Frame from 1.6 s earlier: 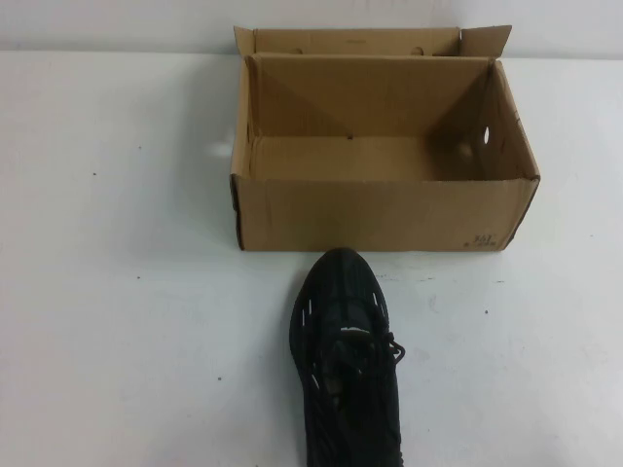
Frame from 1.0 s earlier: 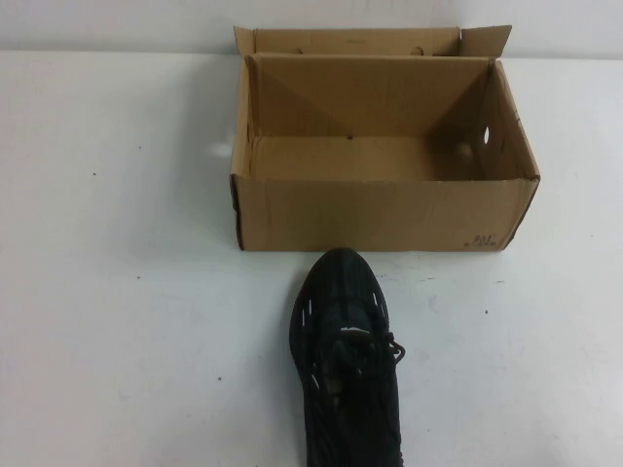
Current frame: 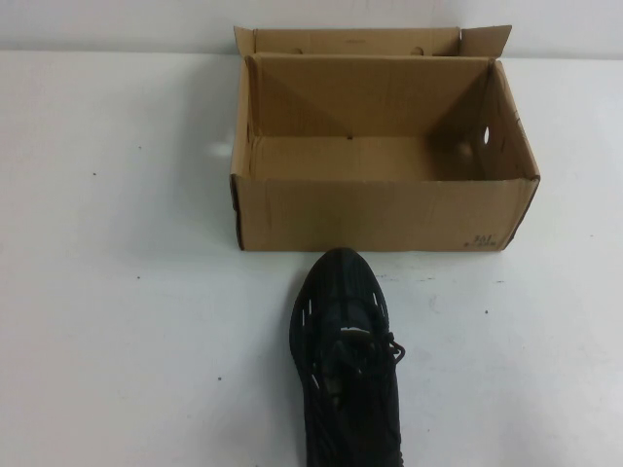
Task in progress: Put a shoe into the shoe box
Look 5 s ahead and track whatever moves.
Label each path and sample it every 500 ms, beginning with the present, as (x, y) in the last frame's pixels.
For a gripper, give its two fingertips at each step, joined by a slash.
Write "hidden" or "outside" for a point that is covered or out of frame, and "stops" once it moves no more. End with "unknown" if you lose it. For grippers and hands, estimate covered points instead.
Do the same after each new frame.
black sneaker: (348, 366) (348, 366) (348, 366) (348, 366) (348, 366) (348, 366) (349, 367) (315, 361) (257, 292) (262, 218) (255, 201)
robot's left gripper: outside outside outside outside outside outside outside (7, 381)/(7, 381) (98, 278)/(158, 340) (140, 188)/(194, 259) (215, 208)/(223, 216)
robot's right gripper: outside outside outside outside (551, 225)/(552, 225) (375, 358)/(387, 315) (338, 352)/(348, 319) (318, 308)/(319, 306) (268, 220)/(269, 219) (280, 145)/(282, 144) (251, 141)/(252, 141)

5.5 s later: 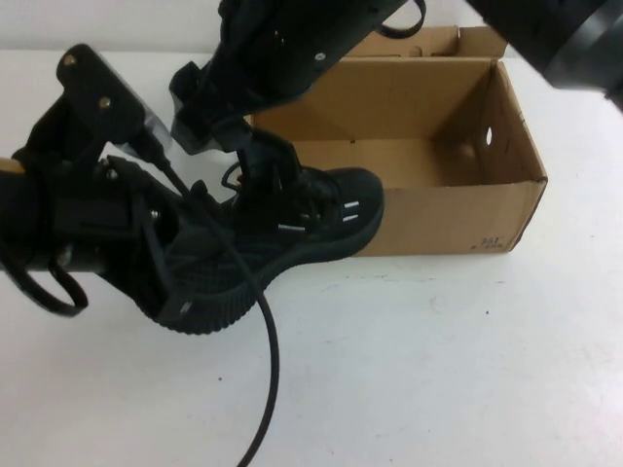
black sneaker: (257, 239) (219, 216) (182, 193) (196, 225) (200, 226) (213, 217) (269, 171) (325, 125) (370, 92) (367, 112) (365, 131)
robot's left gripper: (226, 228)/(228, 231) (209, 192)/(212, 197) (127, 179)/(129, 183) (138, 198)/(140, 203) (141, 198)/(142, 203) (141, 197)/(143, 201) (142, 180)/(151, 198) (72, 117)/(105, 126) (76, 143)/(77, 143) (85, 162)/(85, 162) (86, 162)/(86, 162)
robot's right gripper: (189, 141)/(243, 98) outside (369, 130)/(382, 67) (305, 183)/(318, 93) (274, 218)/(287, 146) (235, 208)/(244, 168) (243, 194)/(243, 191) (340, 123)/(341, 121) (379, 64)/(380, 62) (374, 102)/(375, 100) (376, 110)/(378, 109)

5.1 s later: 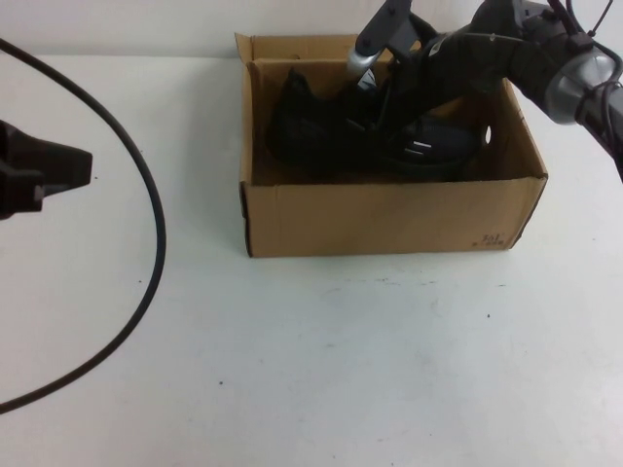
robot's left gripper: (86, 162)/(86, 162) (79, 175)/(79, 175) (15, 218)/(16, 218) outside outside outside outside outside outside outside outside
robot's right gripper: (375, 110)/(376, 109) (370, 81)/(386, 63) outside outside outside outside outside outside stops

